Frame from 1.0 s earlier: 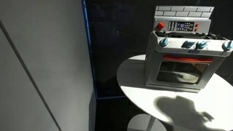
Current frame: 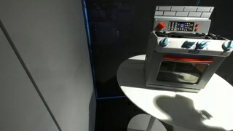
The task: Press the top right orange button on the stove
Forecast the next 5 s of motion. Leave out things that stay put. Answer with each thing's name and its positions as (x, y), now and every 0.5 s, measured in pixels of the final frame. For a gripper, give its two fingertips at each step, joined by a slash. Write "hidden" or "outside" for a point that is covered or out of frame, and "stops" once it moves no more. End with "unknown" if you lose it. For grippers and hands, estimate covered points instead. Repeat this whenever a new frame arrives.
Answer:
black robot gripper: outside outside outside outside outside (229, 24)/(232, 25) (227, 23)/(232, 25) (221, 23)/(232, 25) (215, 24)/(232, 26) (209, 25)/(227, 26) (205, 24)/(224, 26)

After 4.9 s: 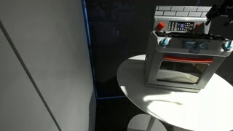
black robot gripper: (206, 24)/(225, 26) (204, 25)/(222, 26) (201, 25)/(220, 27) (200, 25)/(219, 27) (199, 25)/(218, 27) (198, 25)/(216, 28) (197, 25)/(215, 28) (197, 25)/(215, 27) (197, 25)/(215, 27) (201, 23)/(220, 24) (206, 24)/(227, 24)

